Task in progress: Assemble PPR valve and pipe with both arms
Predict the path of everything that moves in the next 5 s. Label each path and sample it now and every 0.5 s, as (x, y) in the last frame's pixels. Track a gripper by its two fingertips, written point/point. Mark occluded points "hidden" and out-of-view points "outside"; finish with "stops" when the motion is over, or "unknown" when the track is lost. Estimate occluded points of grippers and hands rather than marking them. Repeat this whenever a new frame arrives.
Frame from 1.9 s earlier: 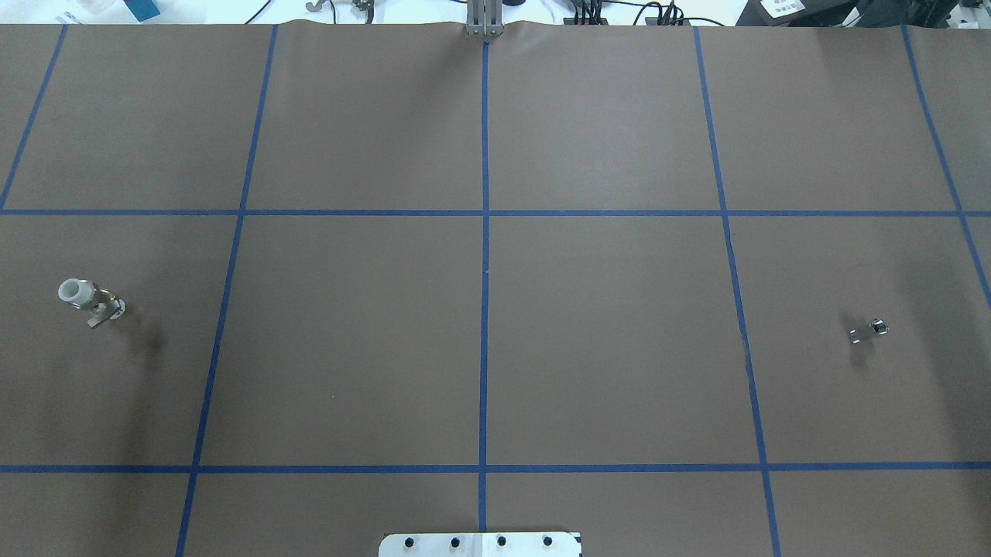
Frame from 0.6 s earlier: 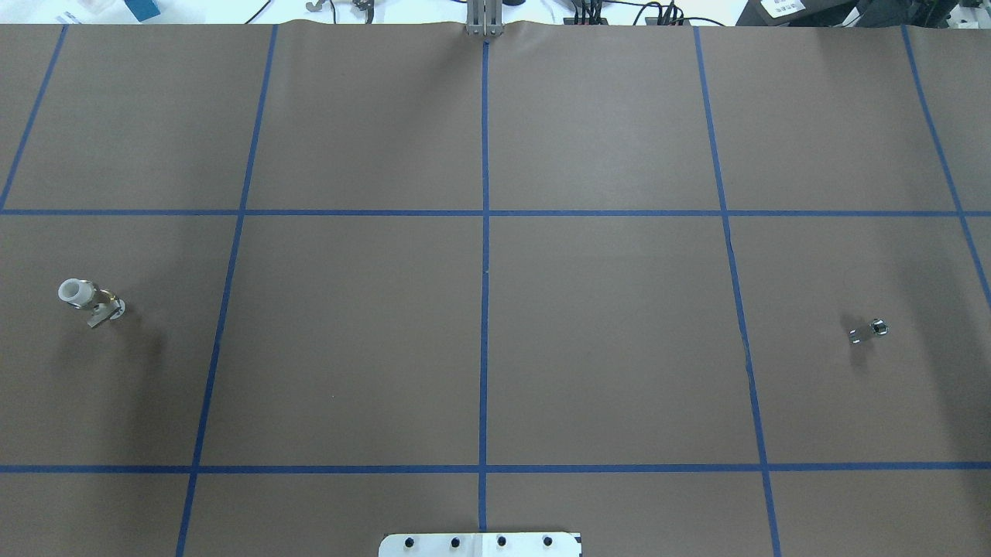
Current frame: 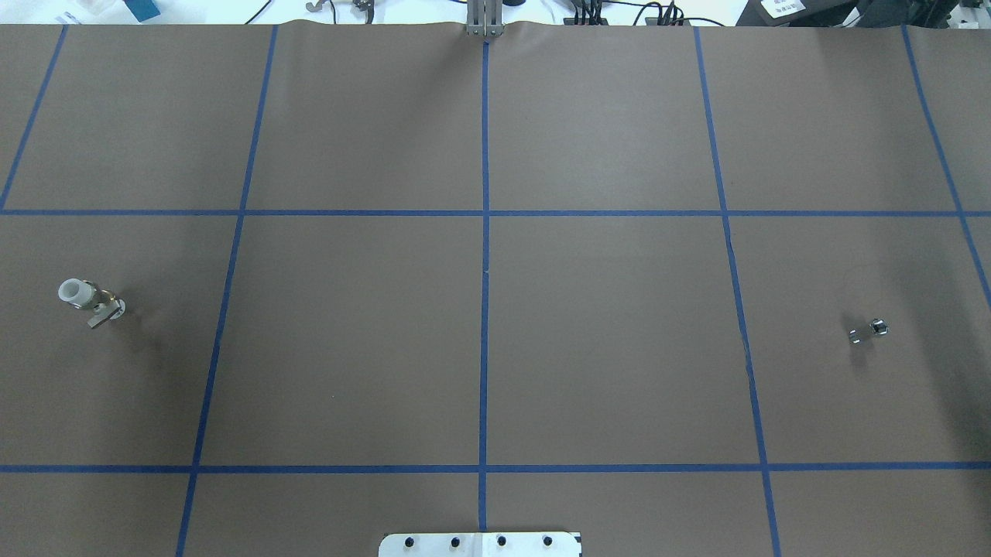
white PPR valve with metal handle: (93, 302) (93, 302) (93, 302) (93, 302) (93, 302) (93, 302) (93, 302) (93, 302) (108, 292) (165, 254) (249, 232)
robot's left gripper: outside (37, 190)/(83, 205) (36, 262)/(83, 279) (33, 289)/(83, 304) (55, 285)/(106, 305) (50, 281)/(97, 302) (61, 284)/(93, 299) (64, 284)/(94, 298) (69, 285)/(89, 295) (114, 244)/(135, 252) (228, 208)/(252, 214)

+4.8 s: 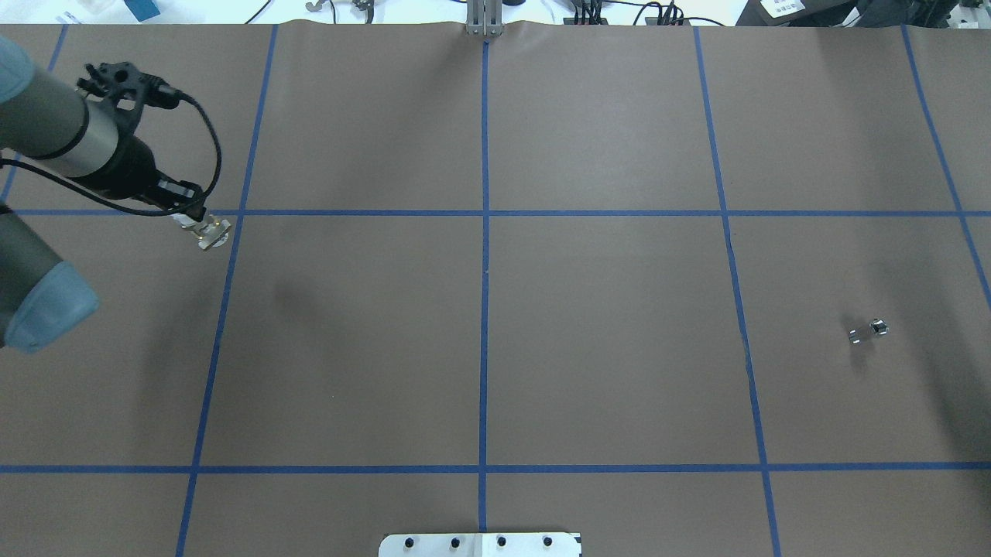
white PPR valve with metal handle: (203, 229) (342, 239) (415, 248) (481, 256) (490, 258) stops
robot's left gripper: (184, 209)/(207, 215) (319, 223)/(343, 226) (419, 238)/(443, 238) (464, 245)/(488, 244) (473, 247)/(496, 246) (475, 245)/(498, 245) (459, 241)/(513, 240) (398, 237)/(463, 244) (197, 223)/(261, 250) outside/(22, 218) outside
robot's right gripper: outside outside outside outside outside outside outside outside (988, 219)/outside (938, 257)/outside (892, 285)/(949, 274)

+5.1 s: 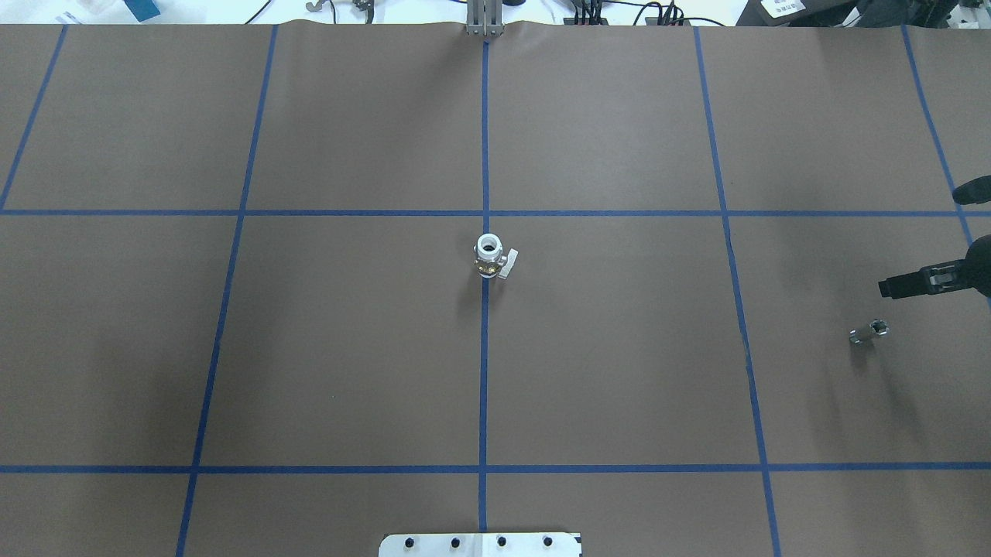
small chrome pipe fitting: (867, 331) (867, 331) (867, 331) (867, 331) (867, 331) (865, 331) (831, 306) (772, 261) (680, 218) (591, 204) (513, 203)
robot's right gripper: (881, 290)/(936, 279) (855, 316)/(898, 304) (856, 326)/(894, 315) (859, 331)/(892, 320) (855, 335)/(888, 324) (859, 334)/(878, 327) (834, 316)/(849, 311) (769, 261)/(784, 256) (677, 207)/(694, 204) (579, 194)/(598, 194) (489, 190)/(508, 191)

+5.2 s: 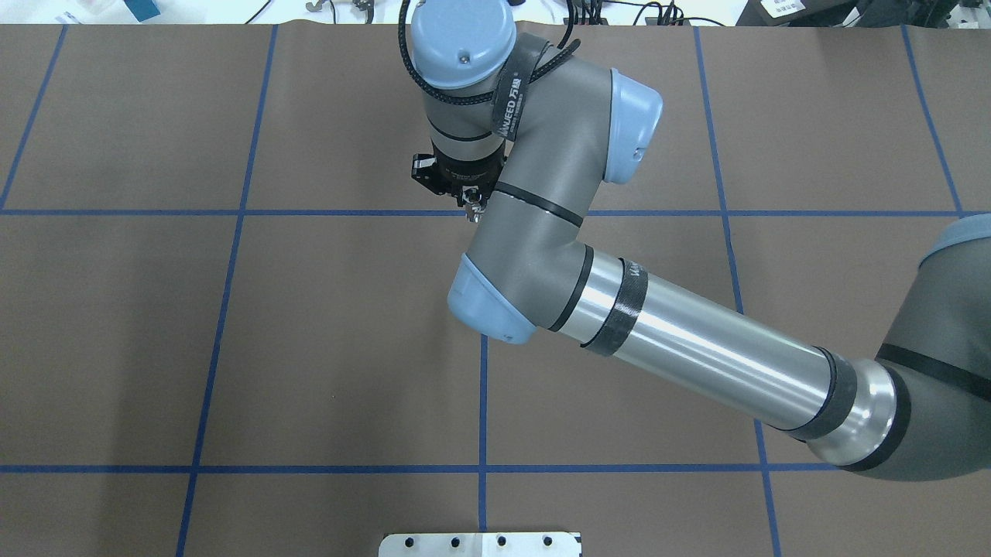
small chrome pipe fitting: (474, 203) (476, 213) (479, 222) (481, 226) hidden hidden hidden hidden hidden (489, 238) (489, 238)
robot's right gripper: (464, 201)/(483, 202) (471, 219)/(490, 220) (476, 226)/(494, 227) (477, 230)/(495, 230) (475, 235)/(494, 235) (476, 239)/(494, 239) (477, 241)/(495, 241) (474, 241)/(498, 240) (454, 238)/(515, 237) (513, 204)/(578, 200) (690, 175)/(751, 158)

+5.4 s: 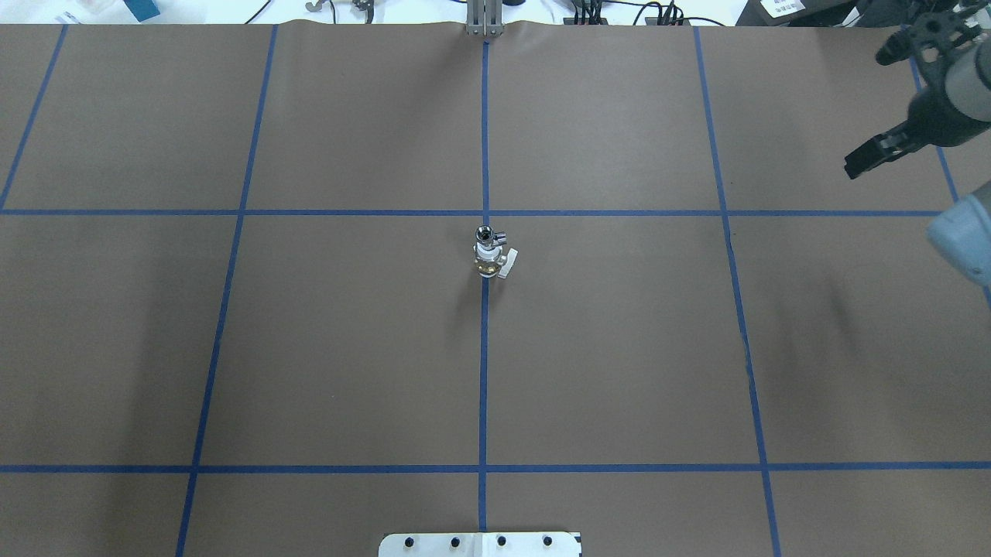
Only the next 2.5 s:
robot's right gripper: (848, 174)/(904, 150) (986, 186)/outside outside outside stops

